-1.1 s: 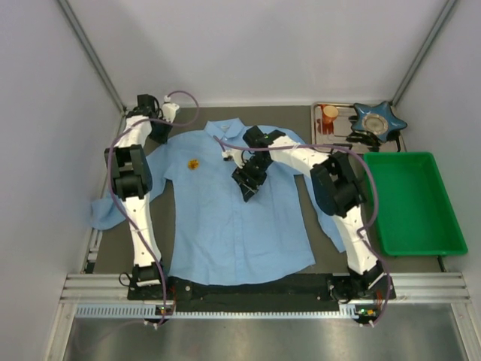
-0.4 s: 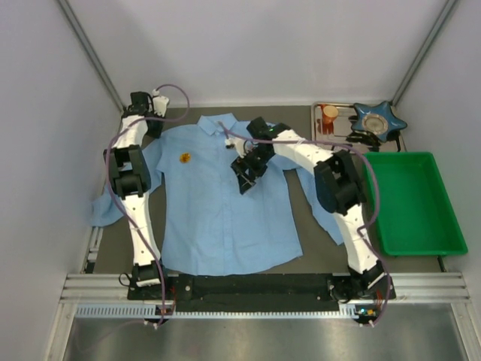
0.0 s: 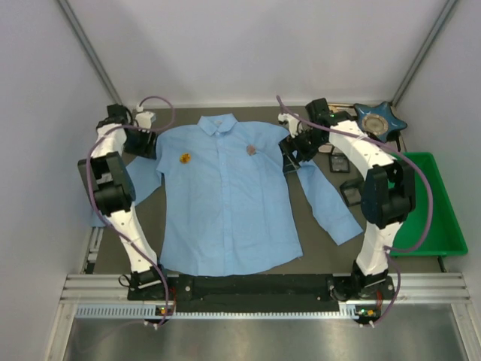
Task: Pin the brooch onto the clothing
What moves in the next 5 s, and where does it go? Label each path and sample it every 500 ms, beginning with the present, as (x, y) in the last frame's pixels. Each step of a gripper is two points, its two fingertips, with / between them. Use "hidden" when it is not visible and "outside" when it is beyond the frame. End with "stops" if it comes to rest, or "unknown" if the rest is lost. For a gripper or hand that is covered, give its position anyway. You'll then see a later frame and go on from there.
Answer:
robot's left gripper: (142, 155)/(155, 158) (107, 217)/(116, 222) (99, 225)/(109, 233) (106, 225)/(109, 228) (124, 221)/(124, 221) (144, 234)/(144, 234) (134, 217)/(138, 215) (110, 212)/(123, 210) (106, 219)/(118, 221) (109, 227)/(115, 228) (118, 236)/(118, 236)
robot's right gripper: (283, 172)/(295, 161) (283, 182)/(294, 172) stops

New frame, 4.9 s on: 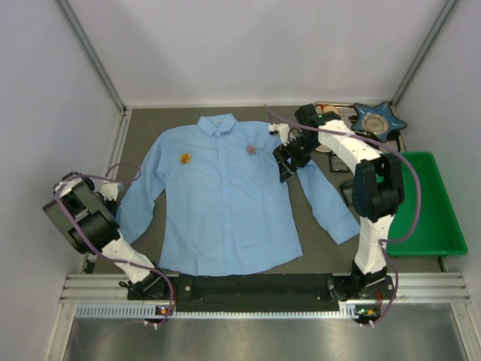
robot's left gripper: (116, 233)/(116, 233) (112, 244)/(112, 244) (116, 209)/(127, 209) (180, 180)/(187, 183) (181, 179)/(187, 180) (176, 180)/(183, 180) (175, 174)/(182, 175) (178, 171)/(185, 173) (177, 172)/(184, 174) (175, 171)/(183, 173) (161, 143)/(181, 148)
robot's right gripper: (281, 182)/(290, 172) (282, 182)/(291, 172) (294, 183)/(305, 174) (309, 170)/(322, 162) (298, 173)/(301, 171) (294, 183)/(302, 178) (283, 151)/(294, 144) (279, 140)/(292, 134) (290, 132)/(290, 132) (294, 122)/(297, 120) (284, 120)/(304, 109)

